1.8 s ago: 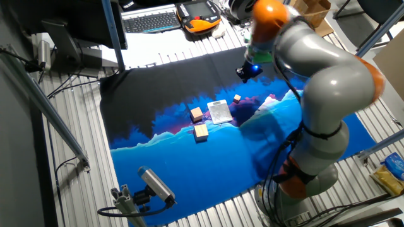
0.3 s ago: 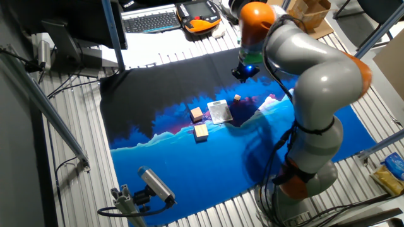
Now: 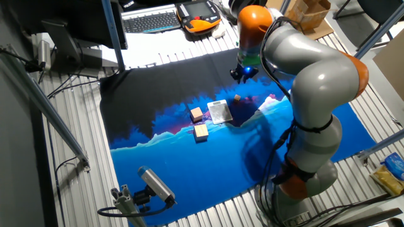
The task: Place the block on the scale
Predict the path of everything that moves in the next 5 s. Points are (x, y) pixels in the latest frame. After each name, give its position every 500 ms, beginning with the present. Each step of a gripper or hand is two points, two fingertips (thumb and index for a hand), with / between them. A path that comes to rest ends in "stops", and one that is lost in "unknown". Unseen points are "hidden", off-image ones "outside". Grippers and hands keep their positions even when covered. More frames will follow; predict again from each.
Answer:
gripper: (238, 82)/(243, 82) (235, 86)/(243, 85) (232, 92)/(241, 91) (230, 95)/(239, 95) stops

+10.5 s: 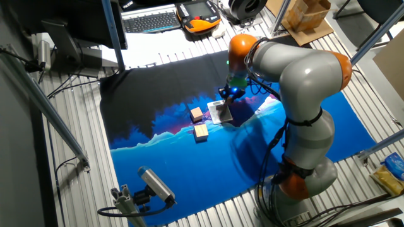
small wooden block: (229, 101) (225, 105) (224, 107) (228, 103) (232, 98) (233, 96) (234, 96) (233, 99) (229, 103) (226, 107) (224, 108)
human hand: outside outside outside outside (214, 81)/(219, 90) (218, 87)/(222, 97) (218, 89)/(223, 98) (187, 52)/(192, 61) (150, 12)/(151, 18) (135, 1)/(130, 3) (137, 1)/(133, 4)
gripper: (226, 100)/(231, 100) (222, 104)/(227, 105) (220, 107)/(226, 108) (223, 104)/(228, 104) (227, 99)/(232, 99) (229, 96)/(235, 96) (231, 96)/(236, 96) (230, 97)/(235, 97) (224, 105)/(230, 106) (222, 106)/(227, 108) (219, 108)/(224, 110)

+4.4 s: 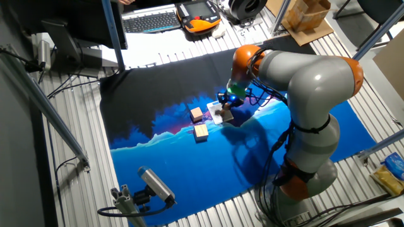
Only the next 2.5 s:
gripper: (222, 106)/(227, 107) (219, 108)/(224, 109) (218, 108)/(225, 110) (219, 102)/(231, 106) (229, 97)/(236, 98) (235, 96)/(236, 96)

